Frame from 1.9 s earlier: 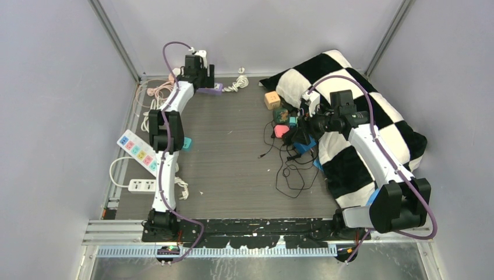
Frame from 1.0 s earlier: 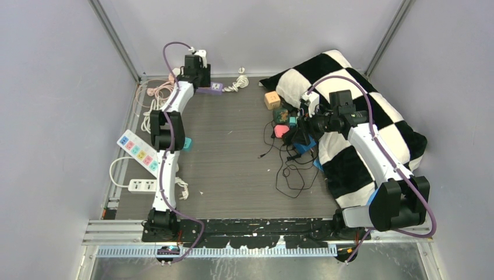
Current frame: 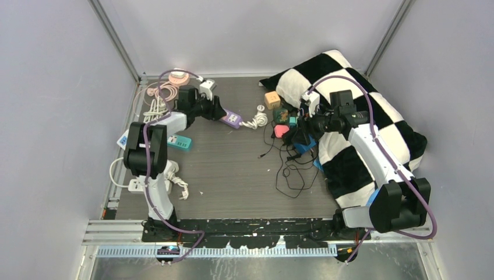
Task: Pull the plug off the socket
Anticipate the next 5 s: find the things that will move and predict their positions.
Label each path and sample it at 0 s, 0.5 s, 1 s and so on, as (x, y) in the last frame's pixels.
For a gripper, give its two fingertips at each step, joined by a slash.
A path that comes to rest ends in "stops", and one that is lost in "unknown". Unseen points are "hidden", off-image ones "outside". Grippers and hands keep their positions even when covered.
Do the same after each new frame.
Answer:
purple power strip: (226, 115) (233, 138) (237, 154) (238, 166) stops
robot's left gripper: (220, 111)/(227, 113) (229, 135)/(235, 141) (233, 148)/(238, 155) (235, 160)/(240, 167) (233, 161)/(241, 169) (226, 158)/(243, 170) (221, 161)/(239, 169) (217, 163)/(236, 169) (217, 166)/(234, 171) (220, 167)/(236, 172) (221, 164)/(237, 171)
robot's right gripper: (292, 140)/(301, 131) (291, 141)/(298, 132) (289, 144)/(296, 133) (288, 148)/(293, 137) (286, 151)/(291, 141) (286, 153)/(290, 143) (281, 157)/(284, 149) (264, 163)/(265, 160) (251, 172)/(251, 172) (245, 174)/(245, 174) (246, 176)/(246, 176)

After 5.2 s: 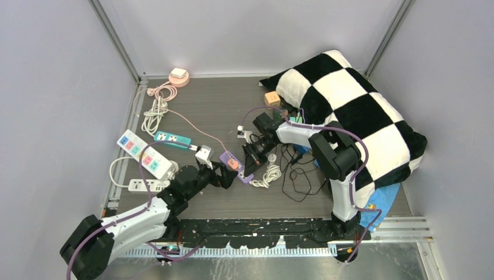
robot's left gripper: (221, 164)/(237, 171) (223, 162)/(239, 170) (228, 160)/(241, 166) (230, 160)/(240, 165) (230, 160)/(241, 165) (230, 161)/(241, 166) (230, 161)/(240, 166) (230, 161)/(239, 164) (231, 161)/(240, 166) (228, 159)/(238, 163) (229, 156)/(238, 161)

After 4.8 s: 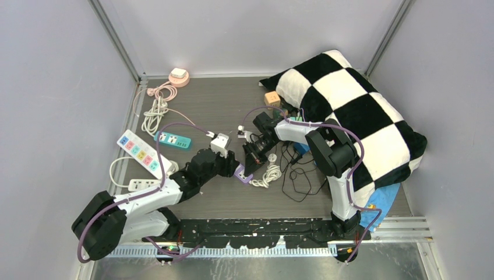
pink plug: hidden (234, 161) (235, 162) (235, 164) (237, 165) (243, 166) (250, 174) (257, 171) (262, 167) (267, 163) (267, 161)
robot's left gripper: (229, 158)/(238, 162) (230, 158)/(239, 163) (231, 161)/(239, 165) (232, 163)/(240, 166) (236, 164)/(244, 167) (241, 164)/(248, 167) (246, 166)/(252, 168) (252, 164)/(258, 164) (258, 160)/(263, 159) (263, 158)/(267, 156) (265, 157)/(269, 155)
robot's right gripper: (246, 176)/(246, 176) (246, 176)/(246, 176) (245, 176)/(249, 175) (247, 173)/(251, 170) (252, 168)/(255, 162) (258, 165)/(260, 157) (263, 167)/(264, 157) (268, 173)/(267, 161) (269, 171)/(268, 155) (269, 169)/(270, 151) (267, 168)/(270, 152)

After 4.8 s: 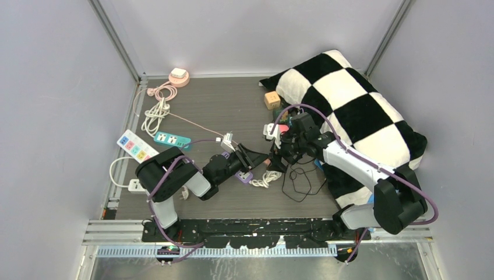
pink plug: (267, 162) (267, 161) (268, 158) (273, 148) (287, 127) (296, 118) (303, 111) (324, 93) (337, 80) (313, 101) (301, 120)
robot's left gripper: (264, 157)/(268, 155) (266, 156)/(269, 154) (264, 157)/(269, 153) (260, 162)/(268, 160) (254, 166)/(263, 172) (244, 174)/(255, 187) (231, 167)/(246, 179) (212, 158)/(232, 167) (210, 160)/(231, 168) (210, 165)/(230, 173) (213, 168)/(232, 175)
robot's right gripper: (267, 169)/(270, 151) (265, 168)/(268, 153) (267, 160)/(268, 156) (272, 155)/(274, 149) (287, 133)/(290, 128) (296, 124)/(300, 121) (303, 115)/(309, 113) (321, 99)/(328, 98) (338, 81)/(346, 81) (309, 105)/(314, 103) (297, 123)/(302, 121)

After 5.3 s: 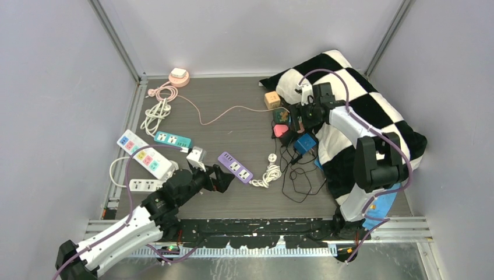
purple power strip: (235, 167) (235, 167) (235, 167) (235, 167) (235, 167) (235, 167) (235, 168) (231, 163) (221, 150) (206, 137) (192, 129)
robot's left gripper: (216, 169)/(234, 175) (222, 168)/(239, 170) (219, 163)/(237, 155) (221, 161)/(244, 153) (225, 168)/(247, 160) (229, 172)/(246, 165) (233, 171)/(242, 167) (230, 168)/(241, 164) (216, 152)/(226, 148) (197, 140)/(206, 134) (187, 134)/(195, 126)
robot's right gripper: (292, 128)/(308, 122) (291, 123)/(307, 112) (287, 132)/(300, 120) stops

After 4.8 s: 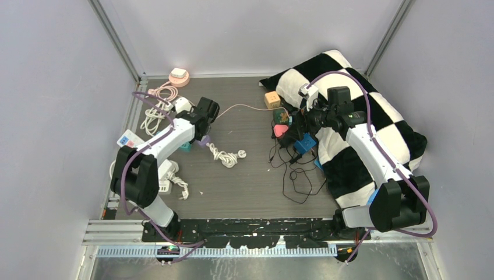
purple power strip: (197, 131) (187, 126) (182, 124) (178, 126) (174, 128) stops
robot's left gripper: (190, 136)/(199, 129) (184, 133)/(191, 124) (182, 129)/(187, 120) (178, 133)/(182, 124) (174, 135)/(178, 126) (171, 137)/(177, 124) (171, 134)/(179, 117) (179, 117)/(188, 101) (185, 99)/(198, 87) (180, 79)/(196, 72) (170, 86)/(185, 80)

